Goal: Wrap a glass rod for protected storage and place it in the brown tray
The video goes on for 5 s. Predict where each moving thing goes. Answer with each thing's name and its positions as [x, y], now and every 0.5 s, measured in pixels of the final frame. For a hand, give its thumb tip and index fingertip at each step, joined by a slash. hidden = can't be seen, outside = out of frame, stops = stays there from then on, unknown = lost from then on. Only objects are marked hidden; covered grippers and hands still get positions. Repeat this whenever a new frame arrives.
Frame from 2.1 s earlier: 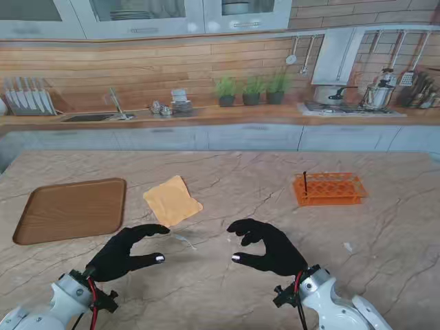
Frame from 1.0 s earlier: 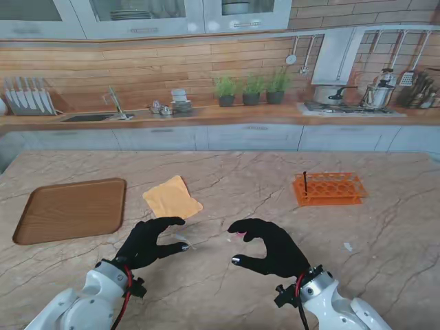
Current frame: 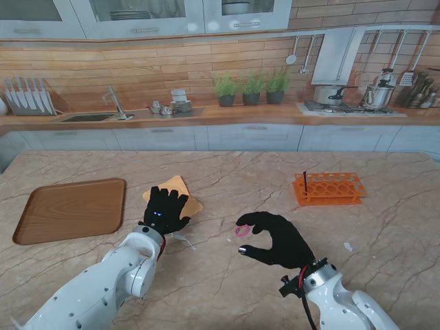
yellow-orange cloth: [173, 201] [172, 201] [172, 200] [172, 202] [178, 206] [189, 214] [199, 224] [203, 231] [206, 236] [207, 239] [207, 241]
left hand: [189, 219]/[186, 196] [185, 216]/[183, 196] [183, 216]/[185, 198] [186, 215]/[189, 199] [191, 217]/[195, 203] [200, 221]/[206, 210] [210, 230]/[216, 221] [213, 239]/[218, 230] [212, 244]/[218, 236] [207, 249]/[213, 241] [203, 246]/[208, 237]
right hand: [240, 250]/[237, 223] [241, 243]/[240, 219] [242, 239]/[242, 216] stops

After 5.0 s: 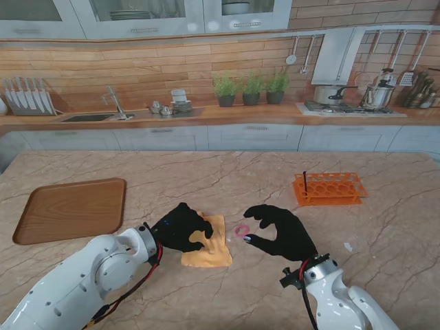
left hand: [203, 246]/[208, 237] [203, 232]/[206, 220] [198, 219]/[200, 206] [196, 216]/[196, 204] [194, 210]/[193, 198] [192, 203]/[191, 191] stops
right hand: [244, 238]/[245, 216] [244, 238]/[245, 216] [252, 235]/[252, 213] [281, 226]/[282, 204] [317, 212]/[319, 190] [328, 195]/[325, 176] [316, 188]/[313, 175] [308, 190]/[305, 178] [306, 189]/[304, 181] stops

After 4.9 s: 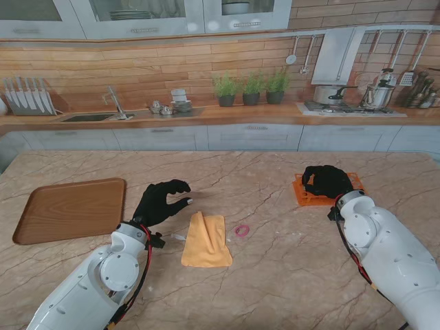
dark blue glass rod: [305, 186] [306, 186] [307, 186] [307, 186] [307, 179] [307, 177] [298, 177] [272, 189] [246, 200] [224, 211] [215, 219]
left hand: [191, 201]/[190, 190] [191, 201]/[190, 190] [191, 201]/[190, 190] [191, 201]/[190, 190] [191, 201]/[190, 191] [191, 201]/[190, 191] [190, 201]/[189, 191] [190, 201]/[188, 191] [183, 195]/[180, 185] [175, 191]/[173, 181] [174, 190]/[172, 181]
right hand: [305, 187]/[304, 182] [307, 188]/[305, 183] [307, 188]/[306, 184] [308, 188]/[307, 184] [307, 184]/[306, 179] [308, 180]/[306, 175] [299, 180]/[297, 175] [274, 190]/[270, 185] [246, 199]/[243, 194] [224, 209]/[221, 204] [214, 217]/[210, 211]

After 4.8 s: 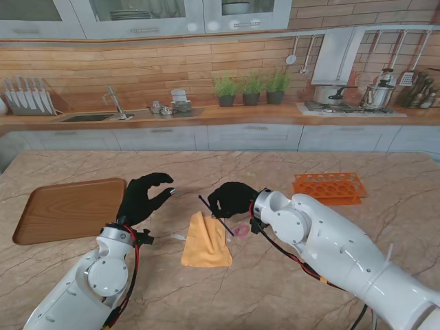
dark blue glass rod: [217, 216] [212, 223] [208, 229] [207, 233] [208, 236] [209, 238] [210, 243] stops
left hand: [174, 190]/[172, 181] [175, 190]/[172, 181] [175, 190]/[173, 181] [175, 190]/[173, 181] [175, 191]/[173, 182] [176, 191]/[174, 183] [177, 192]/[175, 184] [178, 195]/[177, 186] [181, 218]/[179, 207] [179, 245]/[180, 228] [181, 256]/[185, 238]
right hand: [216, 214]/[212, 208] [211, 222]/[207, 216] [207, 228]/[202, 222] [206, 233]/[200, 227] [206, 237]/[201, 230] [207, 238]/[201, 232] [207, 242]/[201, 232] [201, 237]/[201, 228] [214, 245]/[210, 234] [225, 263]/[212, 245] [223, 270]/[210, 254]

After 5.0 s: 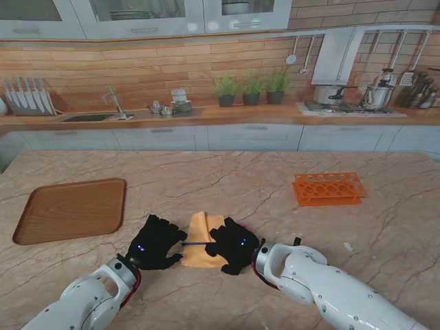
yellow-orange cloth: [207, 241] [206, 241] [206, 238] [206, 234] stops
left hand: [181, 256]/[185, 238] [184, 256]/[188, 237] [195, 254]/[195, 234] [200, 247]/[200, 228] [202, 236]/[204, 219] [203, 233]/[208, 211] [200, 234]/[202, 212] [199, 233]/[199, 214] [197, 233]/[201, 213] [194, 233]/[198, 208] [196, 232]/[200, 206]
right hand: [223, 270]/[210, 254] [219, 262]/[210, 252] [219, 252]/[212, 245] [220, 242]/[214, 236] [219, 236]/[214, 227] [219, 237]/[212, 219] [219, 237]/[212, 213] [217, 237]/[211, 210] [216, 236]/[207, 216] [216, 236]/[208, 223] [215, 233]/[210, 223]

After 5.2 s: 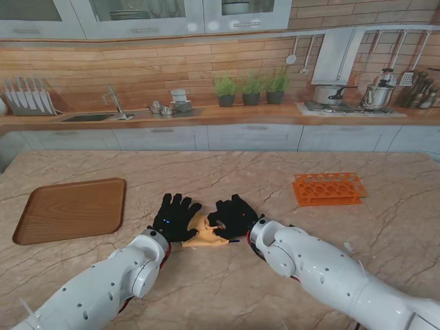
left hand: [197, 232]/[200, 206] [192, 223]/[193, 197] [203, 230]/[204, 210] [203, 229]/[205, 213] [202, 229]/[206, 216] [200, 228]/[204, 217] [198, 227]/[201, 217] [198, 232]/[204, 222] [196, 236]/[205, 226] [194, 242]/[203, 231] [192, 247]/[201, 237]
right hand: [214, 232]/[210, 223] [216, 230]/[212, 223] [218, 230]/[214, 223] [219, 230]/[215, 222] [223, 230]/[219, 216] [220, 232]/[218, 211] [219, 234]/[215, 210] [224, 231]/[220, 219] [227, 231]/[223, 219] [224, 229]/[222, 213] [223, 221]/[223, 211]

